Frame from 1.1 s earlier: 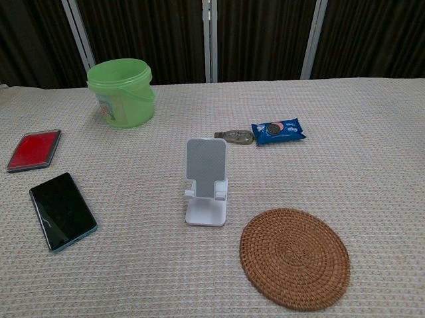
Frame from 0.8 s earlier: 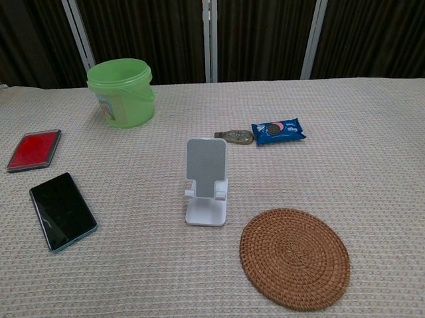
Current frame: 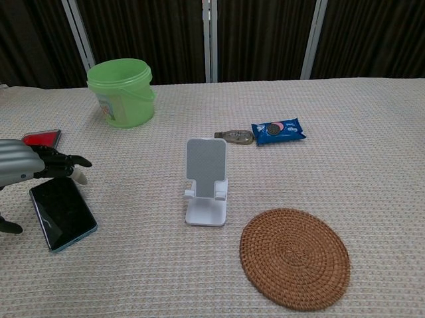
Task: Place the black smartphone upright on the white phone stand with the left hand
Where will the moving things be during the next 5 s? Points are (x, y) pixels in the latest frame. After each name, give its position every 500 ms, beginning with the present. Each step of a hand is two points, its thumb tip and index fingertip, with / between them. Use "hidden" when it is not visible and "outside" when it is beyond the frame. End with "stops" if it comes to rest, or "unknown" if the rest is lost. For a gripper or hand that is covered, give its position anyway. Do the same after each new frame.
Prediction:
black smartphone: (63, 211) (63, 211) (60, 212) (64, 166) (157, 110) (187, 117) (195, 123) (200, 134) (205, 140) (209, 144) (207, 144)
left robot hand: (21, 230)/(85, 182) (37, 236)/(96, 192) (42, 235)/(86, 199) (51, 191)/(92, 156) (133, 131)/(185, 121) (163, 139)/(216, 138) (171, 148)/(223, 149) (177, 159)/(229, 160) (179, 164)/(244, 166) (177, 168)/(274, 170) (158, 115)/(240, 97)

